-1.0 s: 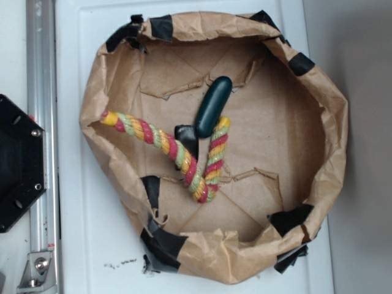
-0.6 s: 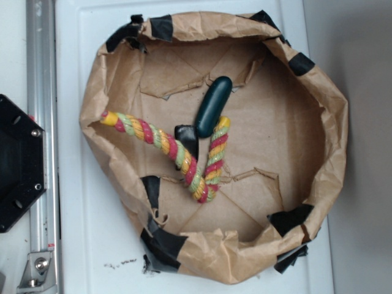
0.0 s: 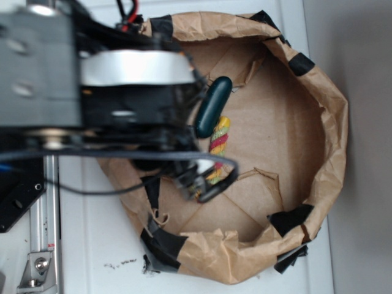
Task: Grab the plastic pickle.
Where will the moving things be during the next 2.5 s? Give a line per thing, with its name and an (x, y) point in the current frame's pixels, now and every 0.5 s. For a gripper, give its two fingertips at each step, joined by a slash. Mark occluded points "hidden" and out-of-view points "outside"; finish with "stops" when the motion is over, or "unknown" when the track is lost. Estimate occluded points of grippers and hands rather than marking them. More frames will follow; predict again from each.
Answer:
dark green plastic pickle: (213, 107) (213, 107) (216, 108) (218, 109) (219, 110) (222, 107)
robot gripper: (160, 98)/(191, 153) (189, 93)/(220, 128) (213, 88)/(241, 116) (219, 89)/(240, 114) (224, 92)/(237, 110) (229, 89)/(241, 111)

